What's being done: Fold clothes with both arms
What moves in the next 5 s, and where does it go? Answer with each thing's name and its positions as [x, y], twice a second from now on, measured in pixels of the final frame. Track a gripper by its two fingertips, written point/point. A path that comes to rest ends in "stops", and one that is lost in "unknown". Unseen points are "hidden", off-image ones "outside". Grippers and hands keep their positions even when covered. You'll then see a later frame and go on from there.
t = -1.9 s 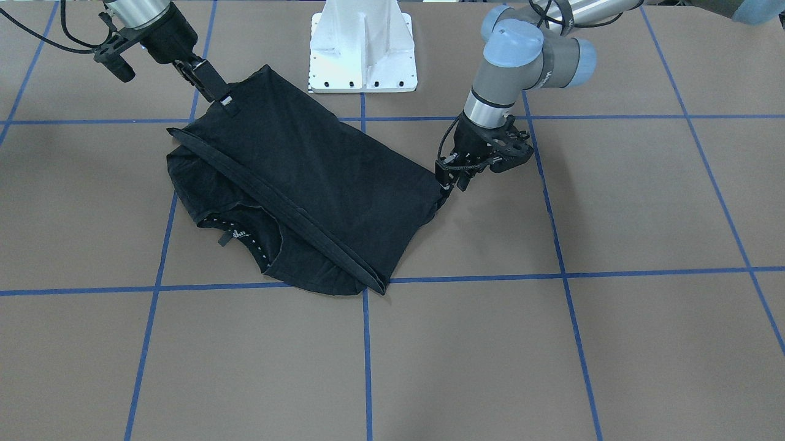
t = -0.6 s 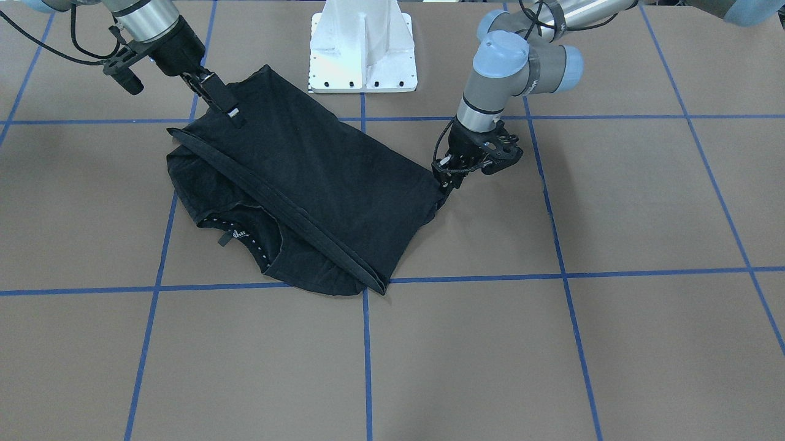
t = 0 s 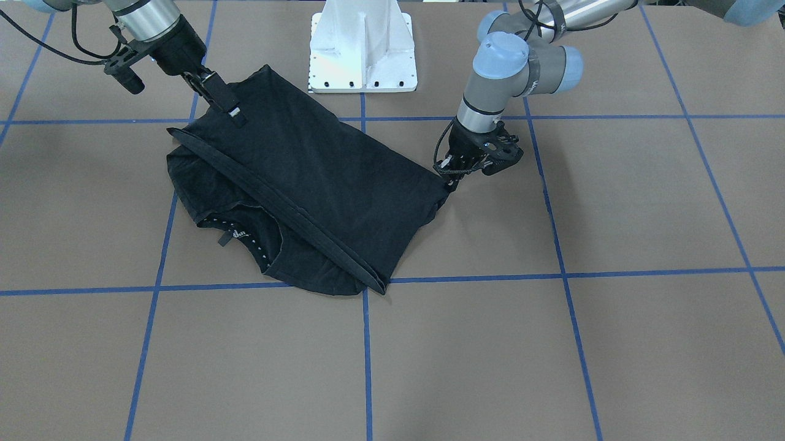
black T-shirt: [299, 186] [322, 212] [340, 235] [343, 252] [347, 269] [350, 283] [350, 283] [350, 283] [350, 283] [350, 283] [346, 276]
robot's left gripper: [448, 190]/[448, 190] [474, 243]/[473, 243] [455, 330]/[454, 330] [442, 397]/[441, 397] [468, 405]/[446, 409] [527, 326]/[487, 322] [563, 276]/[525, 266] [568, 266]/[530, 257] stops
robot's right gripper: [244, 126]/[224, 112] [246, 125]/[226, 111] [246, 126]/[226, 112] [246, 127]/[226, 114] [261, 146]/[240, 130] [310, 145]/[279, 132] [328, 144]/[293, 145] [325, 145]/[307, 148] [319, 151]/[306, 154] [311, 154]/[305, 155] [297, 152]/[297, 152]

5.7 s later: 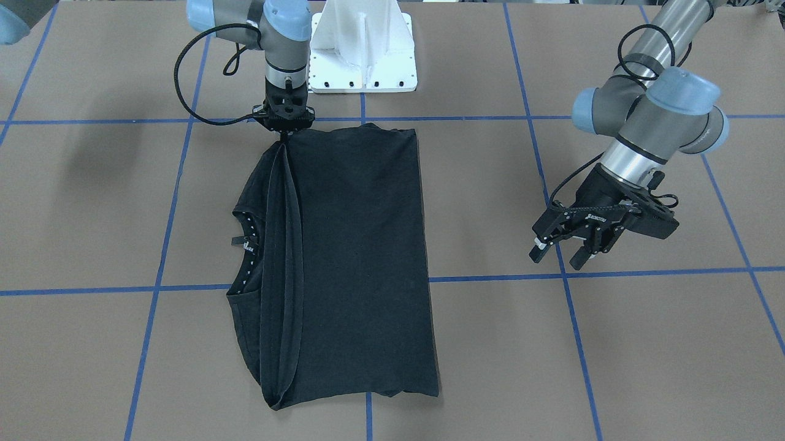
robot's left gripper: [571, 268]/[534, 260] [571, 267]/[533, 260] [570, 266]/[532, 258] [570, 266]/[532, 257] [568, 264]/[531, 255] [570, 260]/[533, 251] [570, 257]/[533, 247] [572, 256]/[535, 247] [572, 253]/[536, 244] [574, 249]/[537, 238] [576, 244]/[539, 233]
robot's right gripper: [286, 144]/[285, 144] [288, 149]/[268, 149] [298, 156]/[257, 157] [295, 159]/[254, 161] [283, 163]/[242, 166] [263, 169]/[222, 173] [265, 165]/[221, 168] [296, 177]/[255, 180] [297, 182]/[256, 185] [284, 187]/[243, 190] [263, 193]/[220, 196]

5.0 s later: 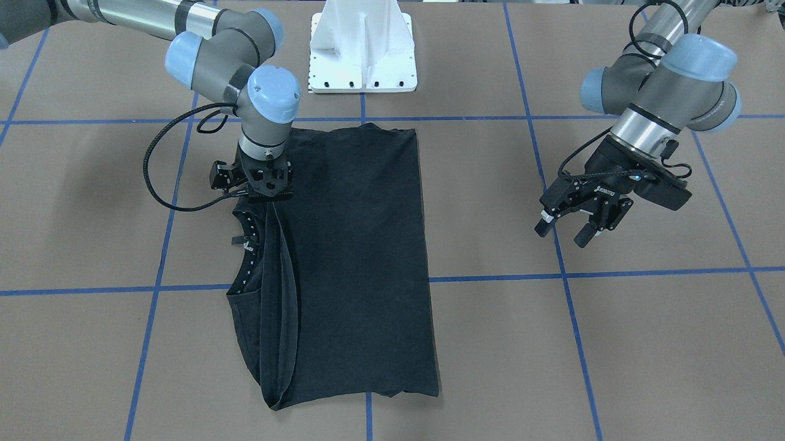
robot's right gripper: [264, 193]/[221, 197] [265, 191]/[221, 194] [301, 210]/[258, 212] [295, 221]/[252, 223] [262, 232]/[217, 236] [231, 232]/[183, 236] [262, 212]/[217, 201] [290, 190]/[263, 170] [295, 175]/[276, 155] [292, 172]/[274, 152] [287, 171]/[270, 151]

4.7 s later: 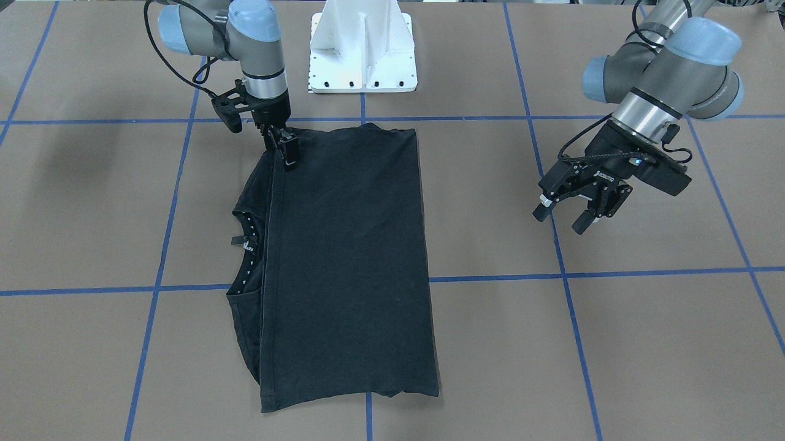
robot's left gripper: [574, 232]/[537, 220] [574, 232]/[538, 219] [574, 232]/[538, 219] [572, 231]/[537, 219] [522, 198]/[494, 189] [451, 156]/[424, 152] [427, 137]/[403, 137] [416, 128]/[395, 129] [408, 130]/[392, 130] [401, 132]/[398, 132] [394, 127]/[394, 127]
robot's right gripper: [290, 171]/[272, 151] [286, 170]/[270, 152] [280, 164]/[276, 160] [277, 158]/[276, 157] [274, 156]/[273, 156] [269, 153]/[268, 153] stops

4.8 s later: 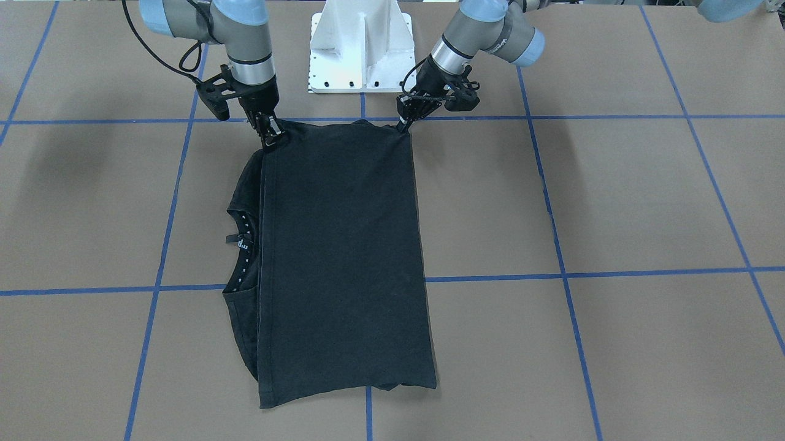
black T-shirt: [335, 260] [334, 258] [334, 257] [334, 264] [334, 283] [334, 300] [334, 311] [334, 316] [334, 320] stops
robot's left gripper: [397, 129]/[396, 129] [392, 124]/[392, 124] [402, 128]/[401, 129] [407, 152]/[407, 153] [411, 189]/[411, 189] [414, 241]/[414, 241] [423, 312]/[422, 312] [443, 380]/[434, 386] [448, 367]/[407, 389] [494, 326]/[449, 341] [581, 275]/[539, 283]
robot's right gripper: [271, 151]/[271, 150] [274, 146]/[273, 145] [269, 144]/[269, 144] [265, 165]/[264, 164] [258, 204]/[258, 203] [256, 244]/[256, 243] [253, 303]/[252, 302] [241, 382]/[233, 365] [279, 372]/[256, 328] [323, 312]/[297, 280] [322, 302]/[316, 295]

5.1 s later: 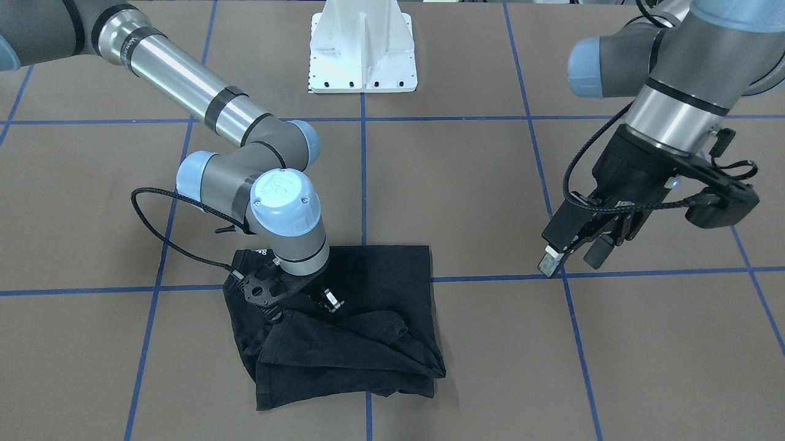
robot's left gripper: [589, 265]/[547, 273] [593, 258]/[552, 266] [592, 260]/[551, 269] [593, 259]/[553, 269] [597, 261]/[557, 271] [598, 263]/[558, 274] [600, 263]/[558, 272] [600, 262]/[558, 271] stops
robot's right gripper: [321, 304]/[321, 304] [330, 312]/[330, 312] [337, 308]/[337, 308] [318, 353]/[318, 353] [255, 433]/[255, 433] [310, 391]/[310, 391] [364, 324]/[364, 324] [373, 305]/[373, 305] [357, 336]/[357, 336] [316, 407]/[316, 407] [289, 432]/[289, 432]

